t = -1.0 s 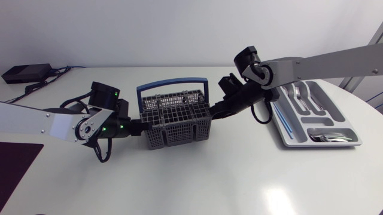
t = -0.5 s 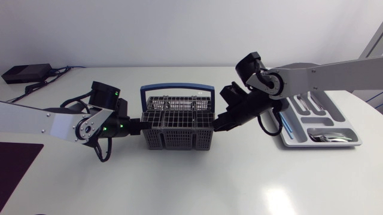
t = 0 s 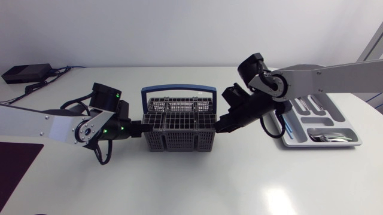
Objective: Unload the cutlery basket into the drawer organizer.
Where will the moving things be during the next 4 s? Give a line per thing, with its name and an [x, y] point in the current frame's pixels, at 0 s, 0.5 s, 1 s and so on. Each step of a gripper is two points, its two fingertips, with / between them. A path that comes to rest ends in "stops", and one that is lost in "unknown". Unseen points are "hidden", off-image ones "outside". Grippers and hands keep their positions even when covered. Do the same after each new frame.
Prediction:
robot's left gripper: [142, 133]/[145, 133] [144, 135]/[149, 135] [136, 129]/[146, 129] [134, 127]/[144, 127] [125, 125]/[136, 124] [107, 123]/[128, 121] [85, 122]/[113, 122] [66, 126]/[97, 128] [52, 129]/[85, 132]
robot's right gripper: [213, 133]/[213, 133] [217, 131]/[217, 131] [218, 130]/[218, 130] [217, 130]/[217, 130] [232, 124]/[233, 124] [252, 116]/[270, 108] [276, 107]/[304, 98] [302, 103]/[338, 94] [315, 108]/[356, 99]

